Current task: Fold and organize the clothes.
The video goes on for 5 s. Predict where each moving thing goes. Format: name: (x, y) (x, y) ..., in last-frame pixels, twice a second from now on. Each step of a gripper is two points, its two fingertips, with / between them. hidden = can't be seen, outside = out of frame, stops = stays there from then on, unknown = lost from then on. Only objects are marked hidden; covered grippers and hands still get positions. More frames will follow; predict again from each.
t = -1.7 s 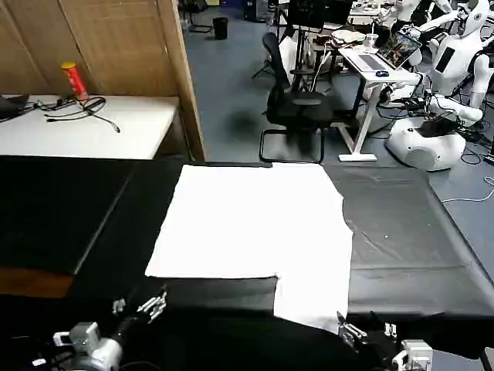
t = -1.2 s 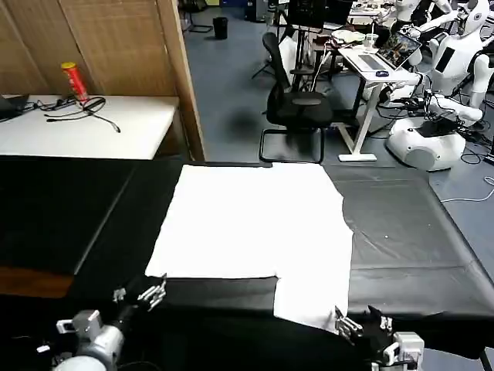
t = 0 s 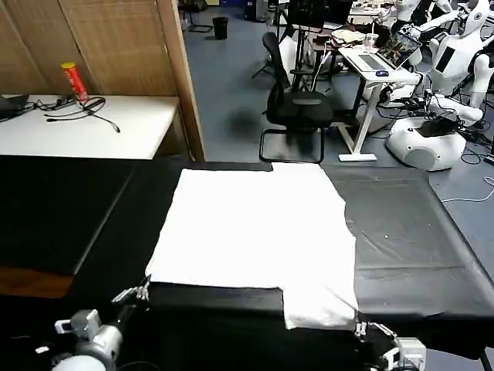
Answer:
white T-shirt: (264, 238) (263, 233) (262, 227) (261, 220) (260, 212) (259, 211) (259, 211) (259, 211) (259, 220) (259, 233) (258, 242)
robot's left gripper: (153, 276)/(153, 276) (151, 269)/(151, 269) (157, 243)/(157, 243) (161, 231)/(161, 231) (163, 227)/(163, 227) (152, 225)/(175, 221) (151, 240)/(175, 237) (159, 247)/(162, 246) (157, 251)/(157, 251) (149, 263)/(149, 263) (124, 286)/(154, 286)
robot's right gripper: (357, 309)/(357, 309) (353, 271)/(353, 271) (349, 230)/(349, 230) (343, 216)/(343, 216) (338, 207)/(338, 207) (331, 217)/(355, 218) (333, 237)/(358, 237) (342, 245)/(346, 245) (352, 252)/(353, 252) (355, 281)/(356, 281) (340, 282)/(370, 278)

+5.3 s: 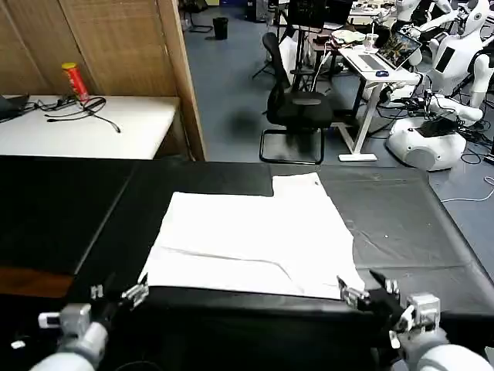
white T-shirt: (258, 243) (258, 243) (258, 243) (258, 243) (258, 243) (258, 243) (258, 241) (257, 242) (255, 250) (254, 256) (253, 258)
robot's left gripper: (121, 275)/(151, 273) (144, 207)/(169, 204) (166, 190)/(188, 188) (170, 193)/(190, 190) (176, 193)/(191, 192) (181, 193)/(185, 193) (181, 191)/(184, 191) (175, 190)/(178, 189) (165, 214)/(169, 214) (167, 243)/(170, 244) (158, 253)/(164, 254)
robot's right gripper: (339, 259)/(369, 254) (344, 189)/(370, 188) (324, 180)/(346, 180) (317, 181)/(337, 181) (314, 186)/(333, 185) (320, 188)/(326, 188) (327, 176)/(327, 176) (335, 179)/(335, 179) (338, 212)/(338, 212) (343, 238)/(343, 238) (343, 244)/(343, 244)

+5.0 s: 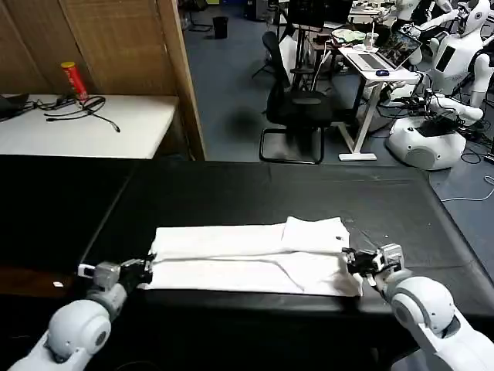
white T-shirt: (253, 258) (253, 258) (253, 258) (253, 258) (255, 256) (256, 254) (257, 254) (257, 254) (256, 254) (228, 249) (196, 244)
robot's left gripper: (158, 253)/(164, 254) (141, 251)/(167, 256) (149, 229)/(173, 227) (157, 231)/(177, 228) (168, 229)/(168, 229) (165, 216)/(188, 217) (154, 217)/(178, 217) (157, 237)/(181, 236) (168, 245)/(172, 244) (152, 236)/(152, 236) (101, 217)/(101, 217)
robot's right gripper: (343, 244)/(343, 244) (337, 240)/(363, 233) (339, 216)/(363, 214) (335, 215)/(353, 216) (341, 218)/(341, 218) (333, 218)/(356, 218) (337, 214)/(362, 213) (338, 209)/(365, 207) (340, 208)/(366, 206) (344, 205)/(371, 204) (344, 209)/(371, 208)

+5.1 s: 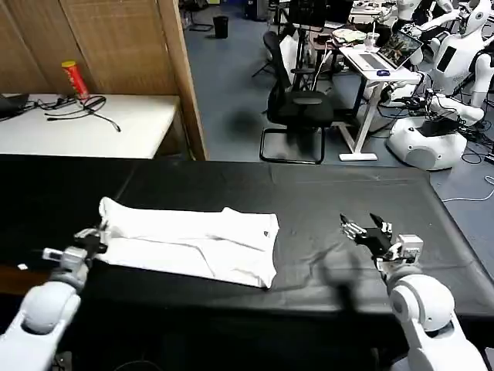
white T-shirt: (191, 243) (212, 243) (223, 245) stops
robot's left gripper: (106, 220)/(106, 220) (174, 218)/(174, 218) (233, 223)/(233, 223) (255, 229)/(255, 229) (256, 230)/(280, 234) (204, 205)/(230, 210) (183, 213)/(210, 218) (180, 220)/(207, 224) (177, 217)/(203, 220) (176, 224)/(199, 223) (179, 232)/(197, 225)
robot's right gripper: (343, 210)/(370, 209) (347, 216)/(374, 215) (347, 219)/(374, 219) (341, 219)/(368, 218) (324, 220)/(350, 216) (262, 242)/(283, 225) (229, 245)/(234, 238) (238, 244)/(238, 244) (257, 274)/(277, 254) (274, 254)/(298, 240) (276, 244)/(301, 231)

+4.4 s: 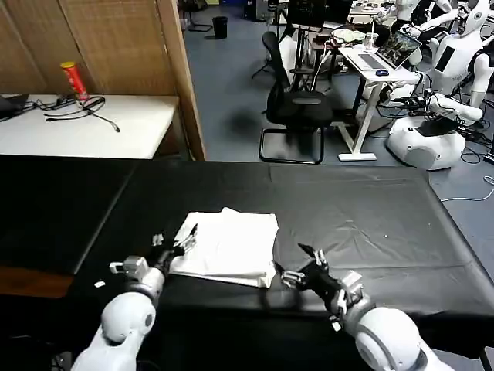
white T-shirt: (225, 247) (225, 247) (224, 247) (190, 240) (134, 228) (132, 219) (191, 238) (205, 245) (205, 246) (207, 240) (261, 231)
robot's left gripper: (176, 223)/(200, 223) (179, 230)/(197, 224) (186, 230)/(186, 230) (174, 225)/(174, 225) (116, 207)/(116, 207) (116, 192)/(116, 192) (204, 214)/(231, 219) (213, 204)/(240, 211) (182, 200)/(210, 206) (170, 203)/(199, 208) (161, 206)/(189, 210)
robot's right gripper: (273, 258)/(296, 243) (276, 245)/(301, 232) (275, 242)/(301, 229) (284, 238)/(309, 227) (292, 231)/(317, 222) (289, 235)/(315, 226) (280, 243)/(305, 235) (255, 245)/(278, 240) (238, 247)/(253, 245) (243, 240)/(244, 240) (281, 211)/(282, 211)

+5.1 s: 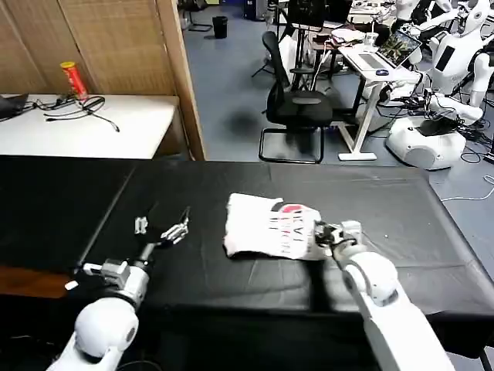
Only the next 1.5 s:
white T-shirt: (275, 229) (284, 228) (293, 228) (302, 227)
robot's left gripper: (160, 206)/(189, 210) (169, 209)/(197, 213) (170, 218)/(197, 222) (165, 243)/(193, 244)
robot's right gripper: (300, 215)/(302, 215) (338, 224)/(363, 218) (345, 205)/(372, 199) (345, 238)/(376, 233)

